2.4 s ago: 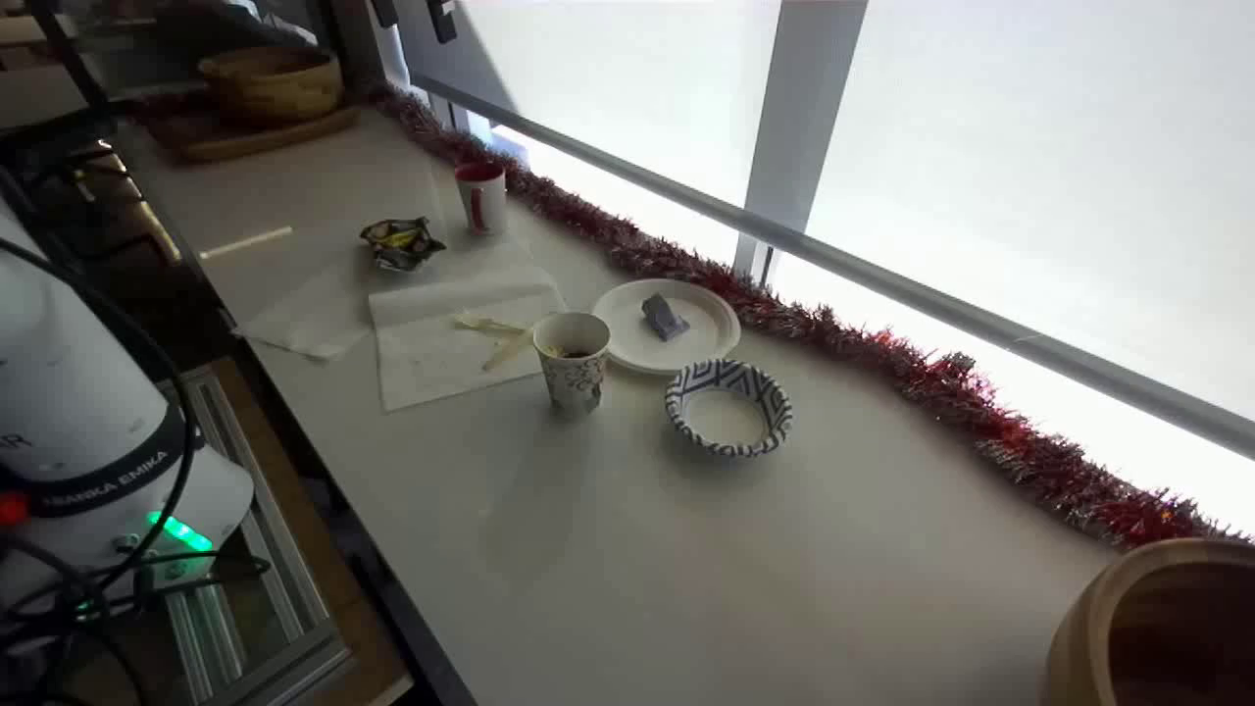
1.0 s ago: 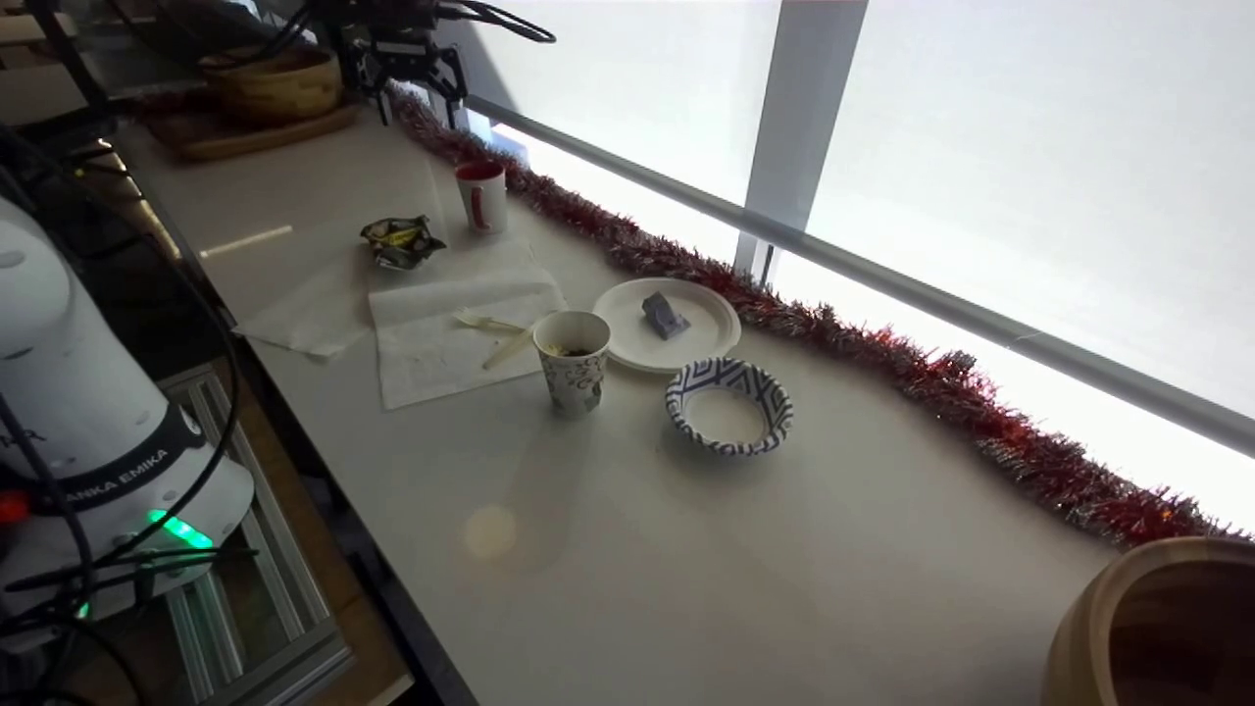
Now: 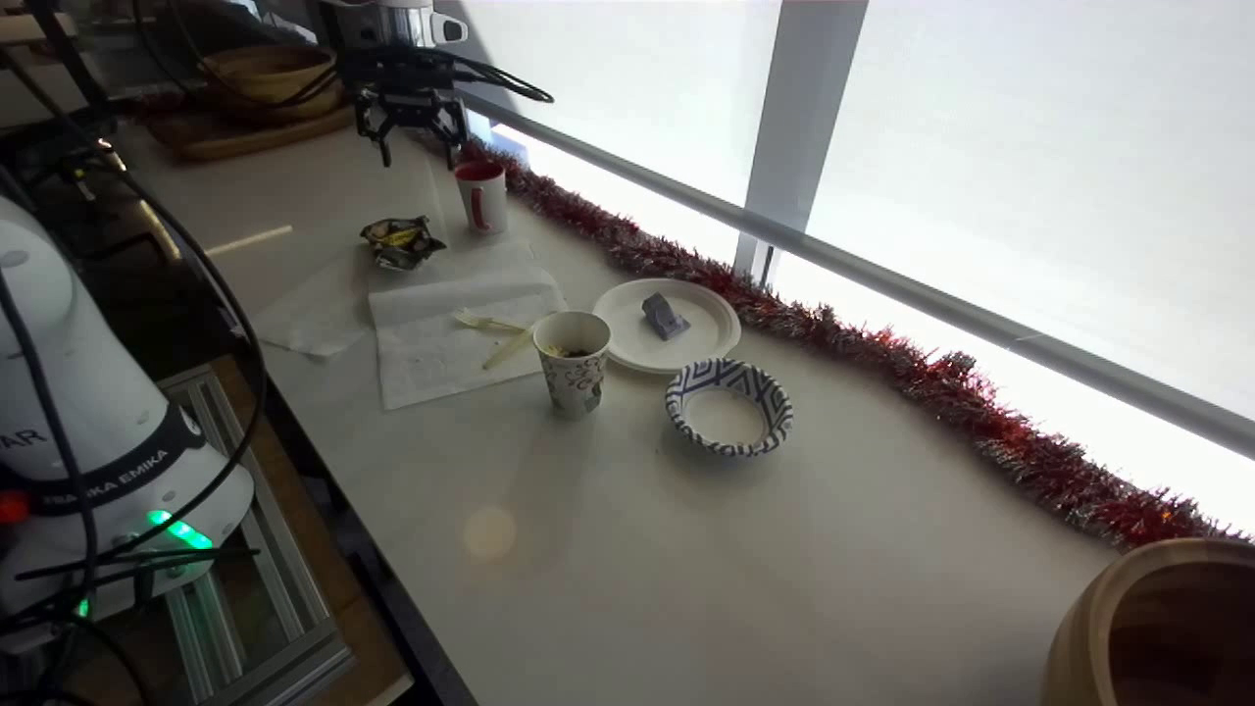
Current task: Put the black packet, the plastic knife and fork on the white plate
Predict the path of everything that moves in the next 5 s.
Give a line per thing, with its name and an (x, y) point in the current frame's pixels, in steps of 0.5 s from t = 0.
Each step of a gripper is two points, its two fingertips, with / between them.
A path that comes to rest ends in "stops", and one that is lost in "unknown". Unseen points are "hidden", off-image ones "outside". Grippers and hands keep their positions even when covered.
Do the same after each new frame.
black and yellow packet: (402, 243) (402, 243) (403, 244) (392, 237) (366, 218) (368, 223) (373, 229) (425, 216) (526, 223) (625, 248) (658, 270)
gripper: (450, 168)/(392, 165) (446, 196)/(392, 193) (442, 223)/(409, 220) (424, 235)/(420, 235) (386, 202)/(385, 202) (400, 194)/(399, 194) (416, 214)/(416, 214) (464, 201)/(464, 200) (575, 215)/(575, 214) (660, 258)/(660, 257) (692, 285)/(692, 284)

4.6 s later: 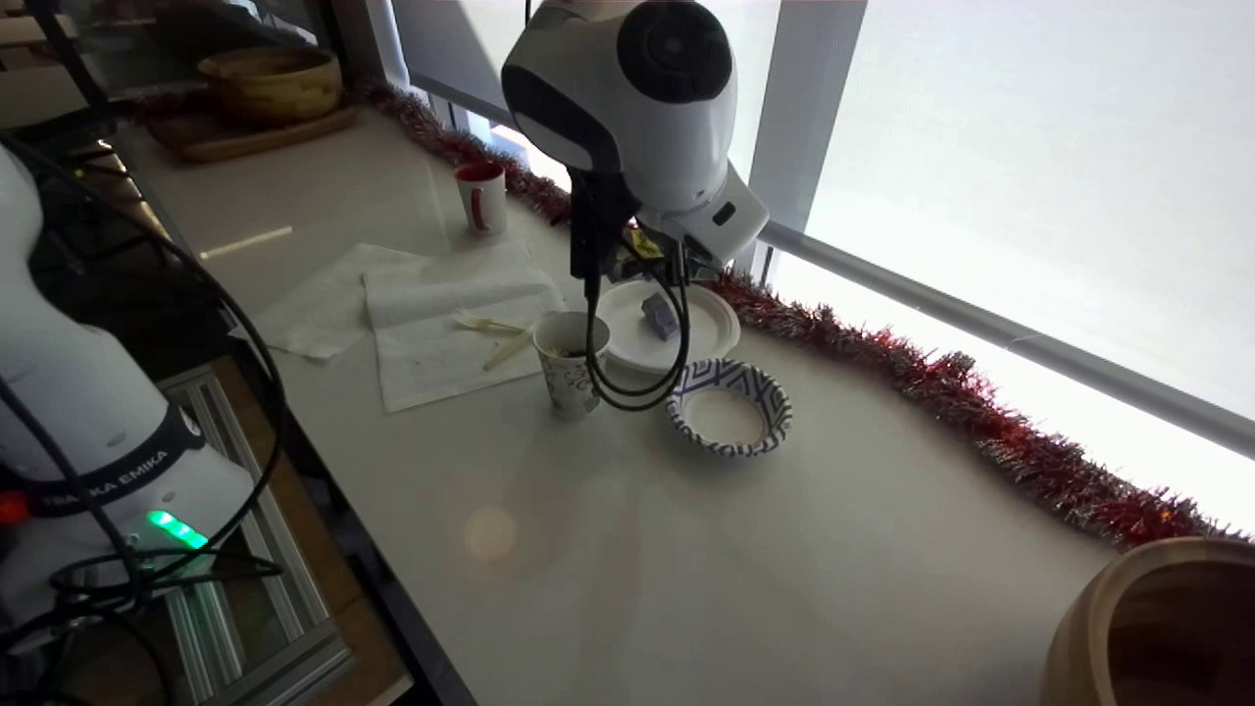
black and yellow packet: (643, 253) (661, 274) (661, 294) stops
gripper: (672, 264)/(672, 264) (691, 289)/(691, 289) (681, 312)/(681, 312) (684, 315)/(687, 291) (641, 255)/(625, 204) (549, 227)/(514, 188) (522, 264)/(494, 226) (531, 294)/(508, 259) (523, 322)/(502, 289) (510, 336)/(497, 303) (501, 333)/(497, 313)

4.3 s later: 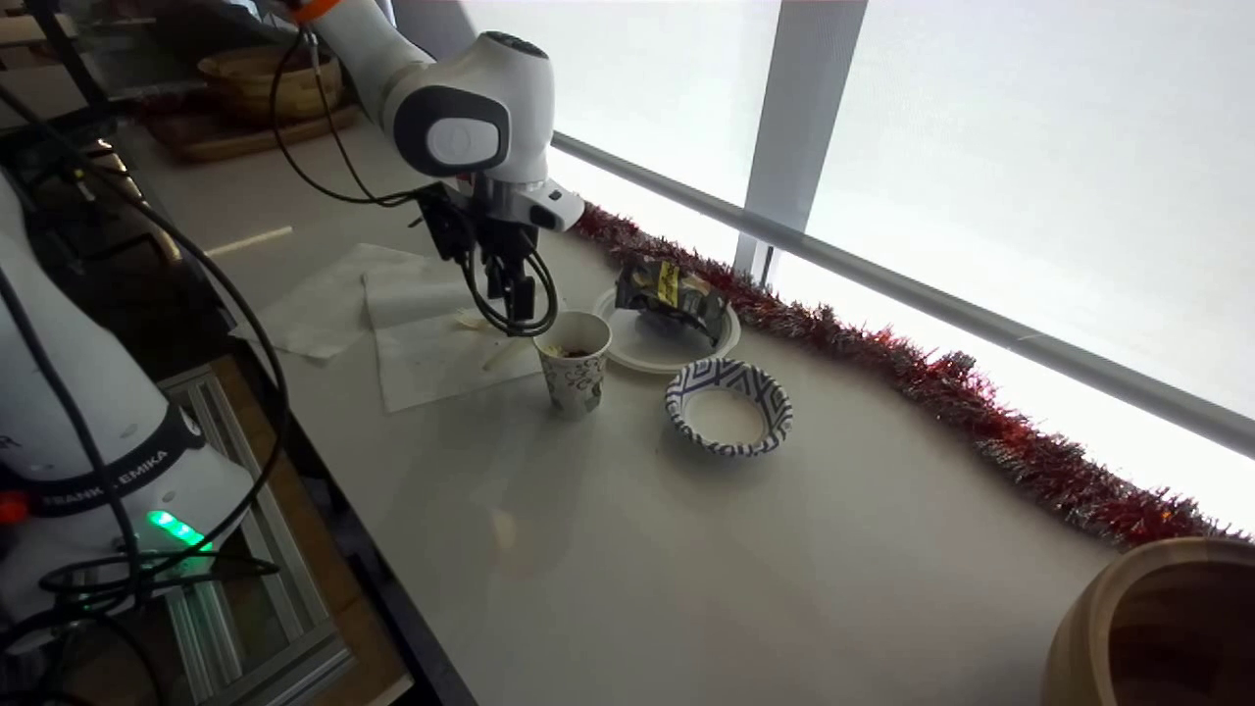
cream plastic fork: (496, 326) (497, 324) (499, 323) (500, 321) (503, 309) (506, 297) (513, 291) (531, 288) (565, 265) (608, 256) (642, 273)
cream plastic spoon: (522, 339) (524, 333) (526, 327) (528, 321) (533, 311) (538, 300) (546, 295) (564, 294) (597, 271) (640, 263) (669, 280)
gripper: (515, 335)/(497, 301) (502, 334)/(497, 313) (500, 335)/(498, 317) (504, 324)/(504, 318) (494, 285)/(493, 279) (503, 287)/(503, 281) (523, 300)/(523, 293) (531, 300)/(532, 294) (563, 275)/(565, 269) (612, 259)/(613, 252) (641, 280)/(642, 274)

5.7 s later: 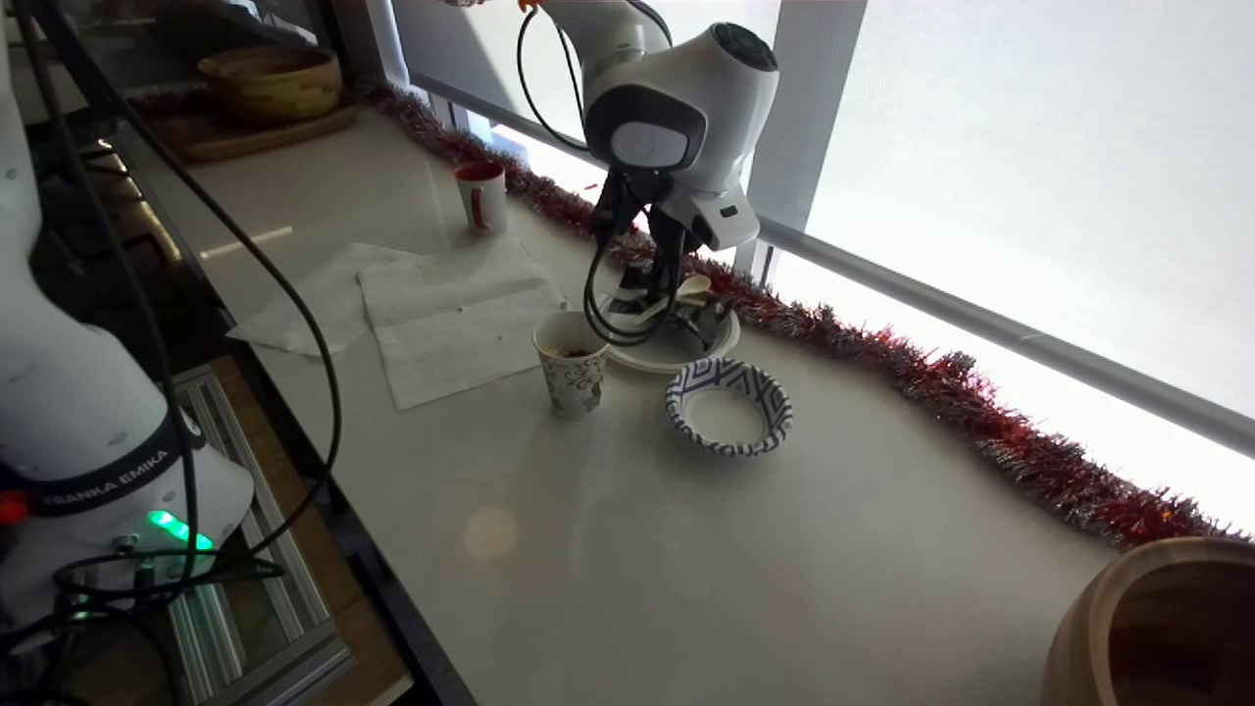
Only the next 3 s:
gripper: (652, 304)/(654, 298) (648, 314)/(653, 292) (648, 318)/(650, 307) (649, 316)/(654, 296) (642, 302)/(651, 259) (614, 297)/(610, 253) (556, 261)/(532, 229)

